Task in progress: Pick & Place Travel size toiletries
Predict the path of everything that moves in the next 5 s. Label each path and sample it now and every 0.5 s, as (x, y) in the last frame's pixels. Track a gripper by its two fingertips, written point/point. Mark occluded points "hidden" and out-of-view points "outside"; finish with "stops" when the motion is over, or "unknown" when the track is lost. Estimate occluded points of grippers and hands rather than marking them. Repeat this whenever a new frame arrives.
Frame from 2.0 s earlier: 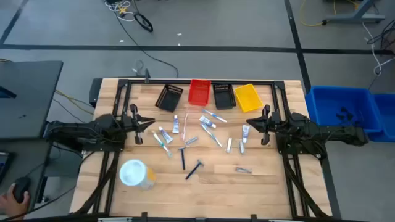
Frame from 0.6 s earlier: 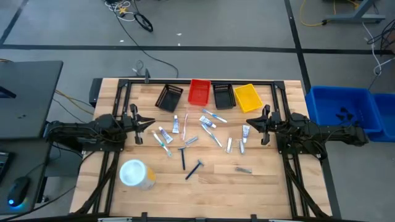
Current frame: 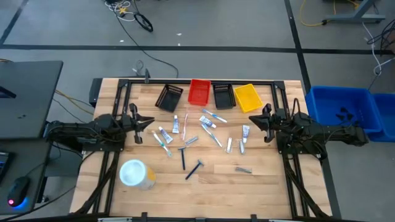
green and white toothbrush: (162, 144) (162, 144) (162, 144) (162, 144) (162, 144) (162, 144) (162, 142) (168, 137) (177, 116) (175, 98) (174, 98)
robot's left gripper: (154, 118)/(155, 120) (156, 119)/(157, 120) (160, 120)/(161, 125) (161, 131)/(161, 138) (161, 136)/(160, 143) (161, 139)/(159, 145) (160, 141)/(160, 143) (167, 139)/(166, 140) (173, 113)/(174, 114) (171, 99)/(172, 99) (171, 95)/(172, 96)
robot's right gripper: (249, 118)/(249, 117) (252, 105)/(253, 104) (250, 102)/(251, 101) (235, 112)/(236, 104) (222, 111)/(224, 104) (222, 104)/(226, 99) stops

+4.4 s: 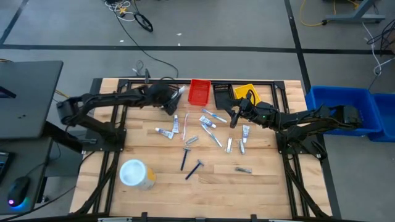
small toothpaste tube: (165, 133) (165, 133) (165, 133) (165, 133) (165, 133) (165, 133) (165, 133) (165, 133) (165, 133) (167, 134) (179, 126)
robot's left gripper: (172, 99)/(173, 100) (171, 96)/(172, 96) (170, 98)/(171, 99) (167, 100)/(170, 103) (168, 96)/(171, 101) (168, 121)/(168, 127) (164, 126)/(164, 132) (161, 128)/(161, 135) (161, 129)/(161, 135) (163, 131)/(163, 135) (177, 124)/(178, 128)

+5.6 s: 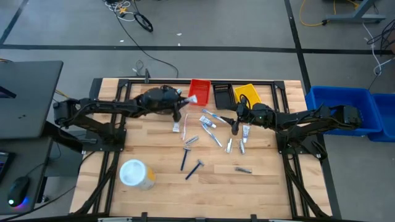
small toothpaste tube: (188, 100) (193, 96) (198, 92) (201, 89) (201, 92) (200, 95) (199, 98) stops
robot's left gripper: (187, 99)/(189, 102) (198, 88)/(200, 91) (198, 89)/(200, 91) (196, 90)/(198, 93) (196, 95)/(198, 97) (196, 96)/(198, 98) (195, 97)/(198, 101) (195, 92)/(198, 97) (185, 96)/(187, 101) (183, 108)/(184, 113) (182, 108)/(183, 112)
robot's right gripper: (221, 117)/(224, 108) (221, 116)/(224, 108) (222, 118)/(225, 109) (222, 118)/(225, 109) (222, 118)/(225, 110) (222, 118)/(225, 109) (222, 119)/(225, 110) (222, 119)/(225, 111) (222, 125)/(225, 116) (224, 135)/(225, 127) (232, 148)/(235, 143)

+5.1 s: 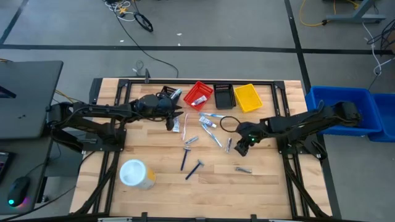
silver nail clipper: hidden hidden hidden hidden (230, 138) (226, 116) (224, 97) (224, 98) (224, 101) (224, 102) hidden
silver nail clipper: (229, 145) (229, 145) (229, 145) (229, 145) (224, 145) (221, 144) stops
robot's right gripper: (235, 148)/(238, 144) (243, 152)/(249, 148) (240, 153)/(246, 149) (243, 151)/(245, 149) (236, 149)/(238, 147) (229, 120)/(231, 118) (227, 101)/(229, 100) (227, 104)/(230, 102) (224, 104)/(229, 99) (224, 110)/(228, 105) (220, 117)/(223, 109)

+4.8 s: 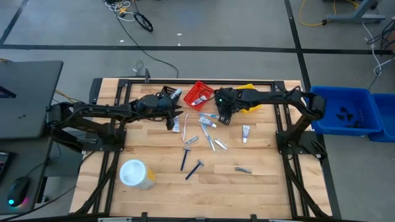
dark blue razor: (194, 170) (194, 170) (194, 170) (194, 170) (194, 170) (195, 170) (196, 170) (206, 154) (220, 134) (242, 106) (247, 99)
robot's left gripper: (182, 107)/(183, 112) (182, 110)/(183, 115) (178, 114)/(180, 119) (180, 117)/(182, 122) (180, 122)/(182, 127) (180, 122)/(182, 127) (180, 122)/(181, 127) (180, 122)/(181, 126) (181, 120)/(183, 125) (181, 118)/(183, 123) (180, 116)/(182, 121)
robot's right gripper: (223, 113)/(227, 106) (212, 134)/(213, 126) (201, 158)/(198, 147) (195, 173)/(191, 164) (196, 175)/(193, 167) (195, 172)/(194, 168) (195, 171)/(194, 169) (204, 162)/(203, 160) (222, 134)/(222, 132) (241, 104)/(242, 103) (248, 97)/(249, 96)

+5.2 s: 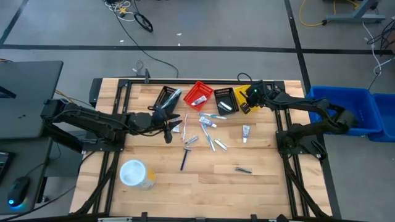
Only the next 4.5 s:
robot's left gripper: (180, 116)/(182, 120) (180, 116)/(182, 120) (180, 116)/(182, 120) (181, 119)/(183, 124) (188, 120)/(190, 124) (187, 120)/(190, 123) (184, 119)/(188, 121) (183, 119)/(187, 122) (184, 121)/(187, 124) (186, 123)/(186, 124)
robot's right gripper: (247, 99)/(248, 98) (245, 101)/(246, 100) (244, 102)/(248, 99) (242, 98)/(247, 94) (231, 101)/(235, 96) (228, 104)/(232, 98) (229, 105)/(232, 100) stops

